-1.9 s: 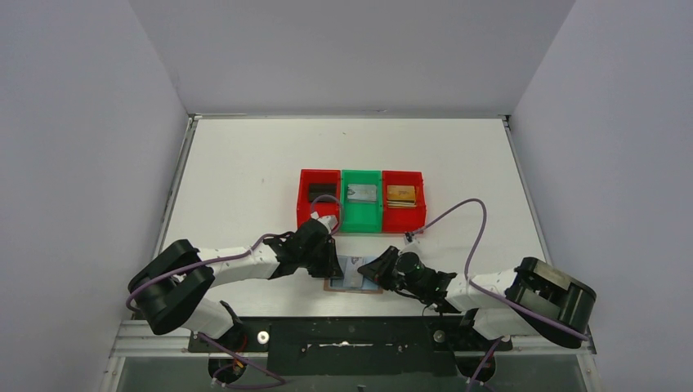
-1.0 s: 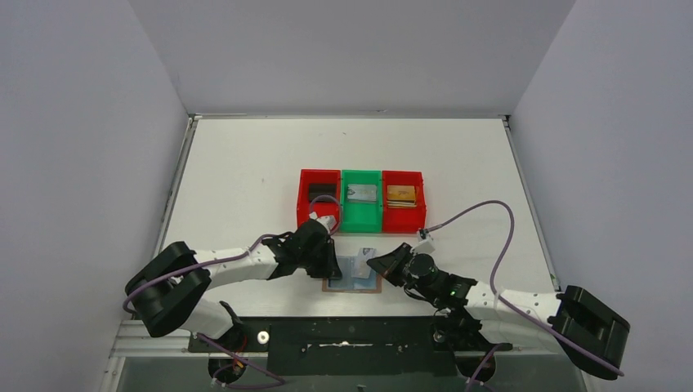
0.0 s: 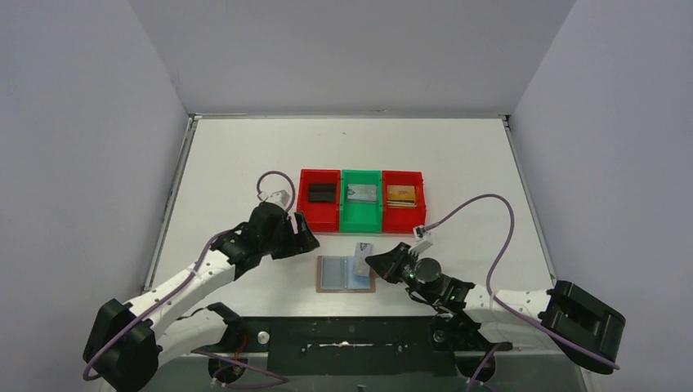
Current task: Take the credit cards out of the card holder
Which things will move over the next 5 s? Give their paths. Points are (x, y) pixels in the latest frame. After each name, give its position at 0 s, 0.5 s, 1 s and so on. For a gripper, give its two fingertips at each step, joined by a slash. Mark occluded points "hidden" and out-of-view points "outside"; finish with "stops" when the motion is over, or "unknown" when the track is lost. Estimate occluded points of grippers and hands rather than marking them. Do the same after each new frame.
silver credit card: (363, 259) (361, 238) hidden hidden hidden hidden hidden hidden hidden hidden (361, 196)
left gripper: (318, 246)/(301, 215) (289, 225)/(268, 197) (279, 220)/(257, 196) stops
right gripper: (365, 258)/(367, 262) (364, 239)/(365, 243) (356, 221)/(358, 224) (352, 207)/(355, 211) (355, 195)/(359, 199) (355, 193)/(359, 196) (358, 192)/(362, 195) (358, 192)/(361, 195) (357, 193)/(361, 196) (356, 194)/(360, 198) (351, 191)/(365, 199)

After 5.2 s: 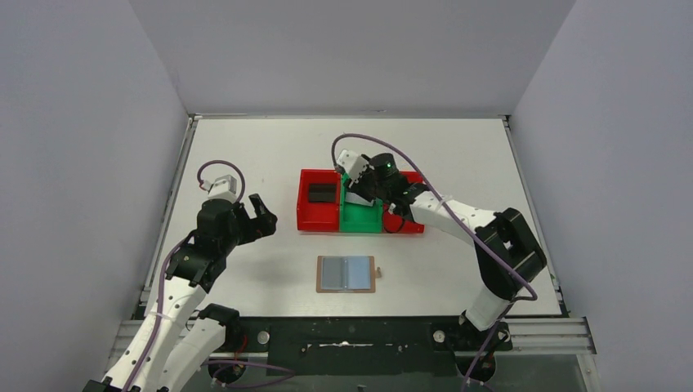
right gripper: (349, 189)/(368, 200) (348, 189)/(361, 207) (349, 189)/(360, 206) (350, 188)/(360, 205) (349, 185)/(358, 202) (349, 186)/(357, 204) (345, 195)/(351, 215) (312, 256)/(320, 276) (305, 261)/(314, 282) stops

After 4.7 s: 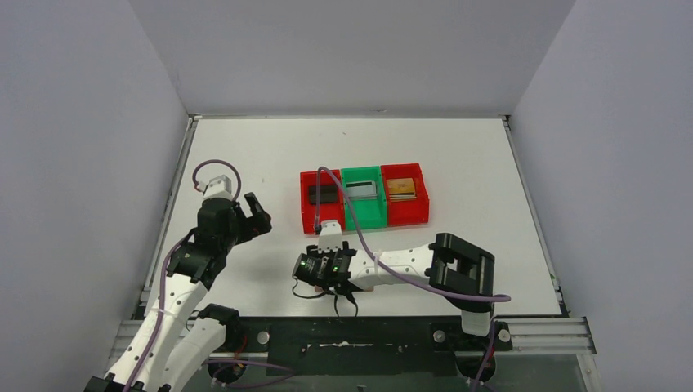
left gripper: (271, 218)/(250, 194) (271, 218)/(250, 194) (277, 220)/(254, 195) (311, 243)/(278, 214) (330, 255)/(299, 225) (331, 256)/(301, 227) (332, 259)/(306, 230) (340, 262)/(318, 232) (353, 268)/(332, 235) (350, 263)/(328, 231) (352, 270)/(332, 237)
right gripper: (302, 261)/(313, 283) (302, 261)/(314, 283) (312, 261)/(322, 279) (335, 263)/(343, 279) (329, 264)/(340, 277) (328, 264)/(340, 277) (328, 262)/(339, 275) (340, 258)/(349, 272) (356, 256)/(365, 271) stops

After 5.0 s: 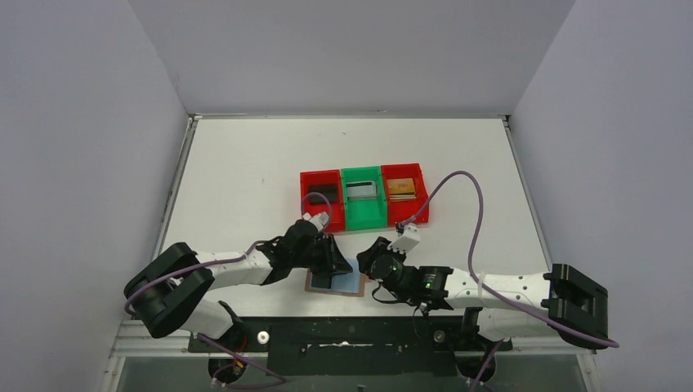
left gripper: (352, 271)/(332, 237) (354, 274)/(335, 240) (344, 267)/(324, 236) (325, 254)/(303, 225) (315, 256)/(289, 228) (315, 264)/(291, 233) (321, 276)/(305, 242) (320, 277)/(303, 244) (318, 276)/(304, 244) (325, 269)/(309, 238) (332, 263)/(314, 232)
right gripper: (357, 257)/(365, 273) (357, 257)/(365, 273) (353, 257)/(362, 274) (346, 259)/(356, 275) (331, 269)/(339, 283) (327, 273)/(333, 285) (330, 272)/(336, 285) (333, 271)/(340, 280) (338, 269)/(344, 277) stops

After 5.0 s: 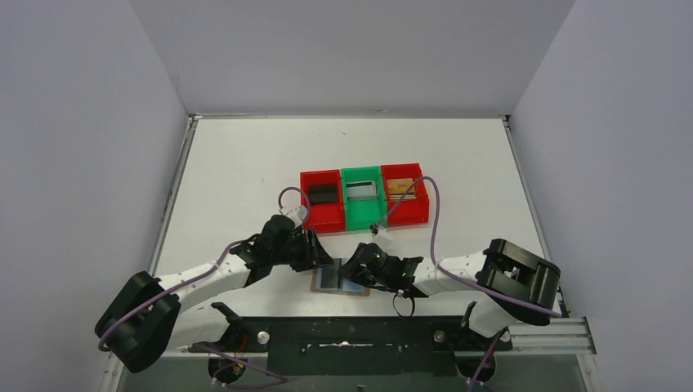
black credit card: (330, 273) (330, 273) (334, 273) (340, 274) (342, 274) (342, 274) (343, 274) (343, 274) (348, 273) (352, 271) (360, 259)
left gripper: (332, 262)/(314, 232) (327, 269)/(311, 239) (325, 268)/(311, 238) (327, 267)/(312, 238) (331, 270)/(319, 239) (336, 272)/(327, 241) (333, 274)/(327, 246) (332, 274)/(326, 250) (332, 274)/(326, 250) (329, 273)/(323, 248) (317, 266)/(309, 238)
right gripper: (339, 270)/(345, 278) (339, 270)/(345, 278) (342, 269)/(349, 277) (349, 269)/(355, 279) (351, 270)/(357, 279) (351, 270)/(357, 279) (352, 269)/(357, 278) (352, 269)/(355, 276) (355, 269)/(358, 275) (359, 266)/(362, 273) (364, 257)/(367, 263)

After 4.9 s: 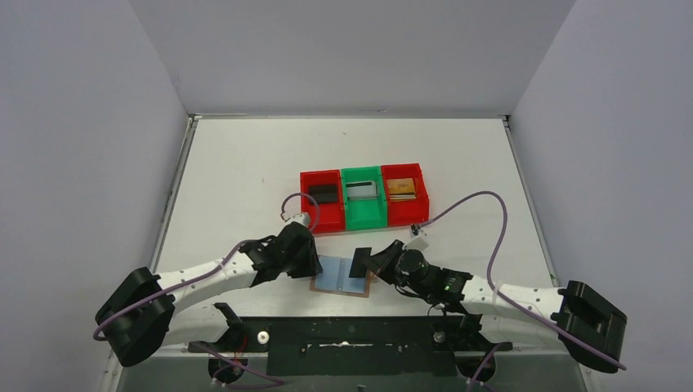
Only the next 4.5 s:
black credit card: (361, 262) (357, 242) hidden hidden hidden hidden hidden (323, 195) stops
left gripper: (322, 272)/(315, 244) (288, 231)/(267, 202) (273, 217)/(251, 191) (267, 214)/(244, 190) (263, 213)/(239, 190) stops
right gripper: (364, 260)/(367, 265) (363, 241)/(365, 247) (324, 208)/(329, 213) (318, 197)/(323, 202) (318, 195)/(323, 199) (316, 190)/(323, 199) (314, 179)/(325, 197) (313, 168)/(328, 195) (306, 204)/(321, 228) (298, 241)/(314, 263)

